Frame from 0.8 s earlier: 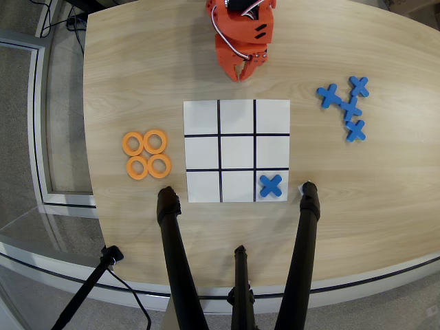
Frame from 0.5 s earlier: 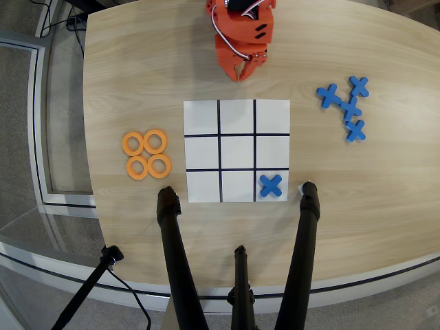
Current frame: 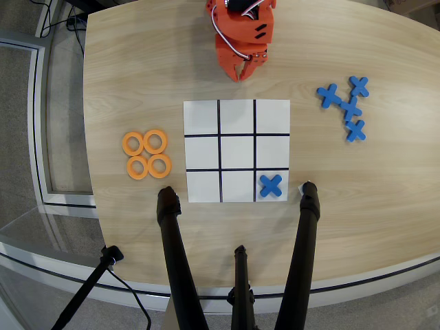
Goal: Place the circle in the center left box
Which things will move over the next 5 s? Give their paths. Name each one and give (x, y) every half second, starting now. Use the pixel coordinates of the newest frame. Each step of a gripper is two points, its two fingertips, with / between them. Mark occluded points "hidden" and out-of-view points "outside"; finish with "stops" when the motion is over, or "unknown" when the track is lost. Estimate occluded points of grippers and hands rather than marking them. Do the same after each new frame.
orange ring: (155, 142) (155, 142) (155, 142) (155, 142) (155, 142) (155, 142) (155, 138) (153, 131) (214, 137) (275, 142) (283, 146)
gripper: (238, 77)/(238, 77) (240, 80)/(240, 80) (221, 107)/(227, 107) (177, 135)/(194, 141) (156, 142)/(171, 149) (161, 134)/(175, 141) (162, 136)/(173, 142) (168, 130)/(170, 131) (214, 134)/(216, 135) (292, 138)/(295, 138) (284, 149)/(286, 149)

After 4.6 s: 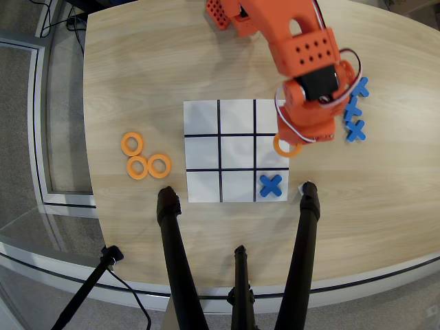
orange ring: (287, 144) (281, 147) (275, 150) (272, 152) stops
gripper: (296, 143)/(299, 143) (281, 151)/(284, 151) (279, 151)/(287, 151) (274, 159)/(290, 160) (246, 114)/(263, 116) (230, 93)/(232, 93) (200, 68)/(200, 68) (173, 15)/(173, 15) stops

